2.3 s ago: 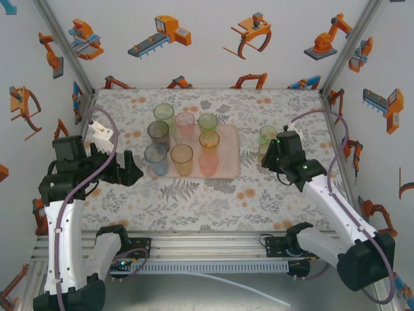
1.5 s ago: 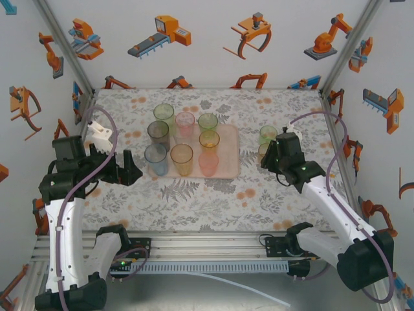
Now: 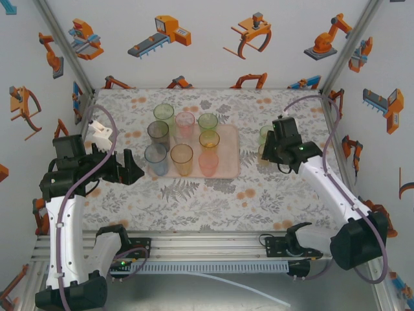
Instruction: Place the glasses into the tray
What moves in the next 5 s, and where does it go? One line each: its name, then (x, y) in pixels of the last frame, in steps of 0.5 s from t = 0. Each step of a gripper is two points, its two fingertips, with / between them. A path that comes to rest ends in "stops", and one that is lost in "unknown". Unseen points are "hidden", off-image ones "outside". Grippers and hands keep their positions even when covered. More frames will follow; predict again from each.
small amber glass: (267, 154) (267, 154) (266, 154) (264, 153) (263, 153) (259, 151) (246, 154) (235, 160) (232, 163) stops
robot's right gripper: (269, 145)/(280, 148) (276, 142)/(286, 144) (275, 144)/(282, 146) (275, 146)/(277, 147) (275, 146)/(276, 146) (275, 143)/(276, 143) (256, 142)/(256, 142) (244, 150)/(245, 150) (241, 152)/(242, 152) stops

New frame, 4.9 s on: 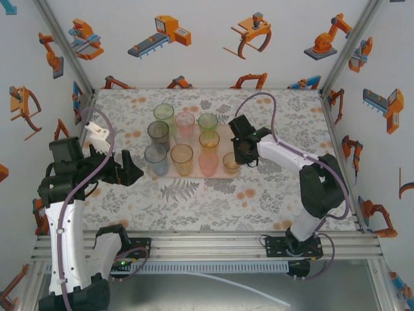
robot's right gripper: (239, 153)/(243, 153) (237, 153)/(245, 152) (238, 149)/(247, 149) (266, 119)/(277, 121) (280, 122)/(289, 125) (279, 123)/(287, 125) (278, 125)/(284, 127) (277, 126)/(282, 128) (278, 128)/(280, 129) stops

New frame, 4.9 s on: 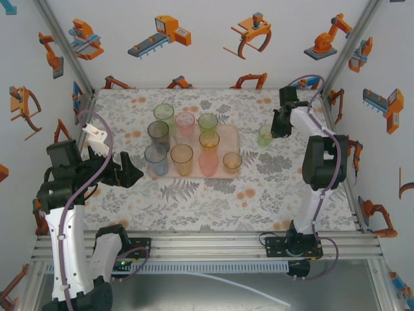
small light green glass: (266, 135) (267, 134) (266, 133) (255, 130) (241, 130) (234, 134) (231, 137) (230, 138) stops
robot's right gripper: (278, 128)/(279, 128) (279, 128)/(279, 129) (280, 125)/(280, 125) (269, 121)/(269, 121) (249, 118)/(249, 118) (243, 123)/(243, 123) (240, 127)/(241, 127) (238, 128)/(239, 127) (237, 130)/(239, 130) stops

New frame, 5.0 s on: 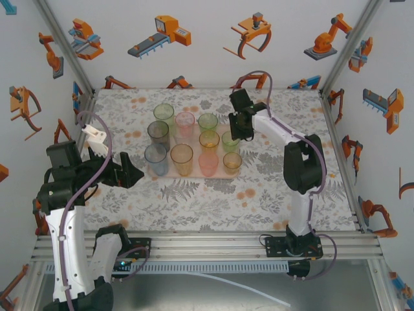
small amber glass: (232, 163) (232, 163) (232, 163) (232, 163) (232, 163) (231, 164) (231, 164) (232, 164) (236, 163) (242, 164) (248, 165)
small light green glass: (230, 141) (230, 141) (230, 141) (230, 141) (230, 141) (230, 141) (230, 141) (232, 141) (235, 140) (240, 141) (246, 142)
pink tray: (195, 151) (195, 151) (195, 151) (195, 151) (195, 151) (195, 151) (195, 151) (196, 151) (200, 151) (205, 151) (211, 152)
tall green glass: (165, 119) (165, 119) (165, 119) (165, 119) (165, 119) (165, 119) (165, 119) (166, 119) (169, 120) (174, 120) (180, 120)
tall dark gray glass: (159, 136) (159, 136) (159, 136) (159, 136) (159, 136) (159, 136) (159, 136) (160, 136) (164, 137) (169, 137) (175, 137)
tall blue glass: (157, 159) (157, 159) (157, 159) (157, 159) (157, 159) (157, 159) (157, 159) (158, 160) (162, 160) (168, 160) (174, 160)
tall amber glass: (182, 159) (182, 159) (182, 159) (182, 159) (182, 159) (182, 159) (182, 159) (184, 160) (188, 160) (194, 160) (200, 161)
tall pink glass: (185, 126) (185, 126) (185, 126) (185, 126) (185, 126) (185, 126) (185, 126) (186, 126) (189, 126) (194, 127) (200, 127)
short green glass: (208, 124) (208, 124) (208, 124) (208, 124) (208, 124) (208, 124) (208, 124) (209, 124) (212, 123) (217, 124) (224, 125)
short yellow glass: (209, 141) (209, 141) (209, 141) (209, 141) (209, 141) (209, 141) (209, 141) (210, 141) (214, 141) (219, 141) (226, 142)
short pink glass: (208, 164) (208, 164) (208, 164) (208, 164) (208, 164) (208, 164) (208, 164) (210, 164) (214, 163) (220, 164) (226, 165)
robot's right gripper: (234, 130)/(241, 129) (238, 121)/(246, 121) (247, 138)/(254, 138) (244, 144)/(250, 145) (241, 144)/(247, 145) (240, 149)/(245, 149) (240, 150)/(243, 151) (241, 150)/(242, 150) (246, 149)/(246, 149) (252, 150)/(252, 150) (260, 151)/(260, 151)

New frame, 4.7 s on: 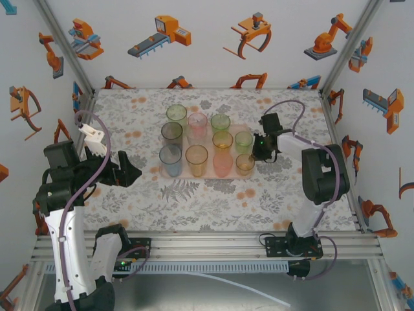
robot's left gripper: (116, 156)/(137, 160) (115, 156)/(137, 160) (115, 156)/(137, 160) (115, 156)/(137, 160) (106, 149)/(129, 149) (101, 146)/(124, 141) (102, 147)/(121, 138) (103, 150)/(120, 141) (105, 154)/(122, 146) (112, 153)/(132, 148) (112, 148)/(133, 144)
robot's right gripper: (255, 151)/(255, 151) (260, 151)/(260, 151) (260, 148)/(264, 149) (267, 144)/(273, 146) (282, 129)/(297, 134) (285, 127)/(309, 134) (284, 130)/(308, 135) (281, 138)/(305, 142) (280, 145)/(304, 148) (283, 149)/(307, 152) (278, 152)/(301, 154)

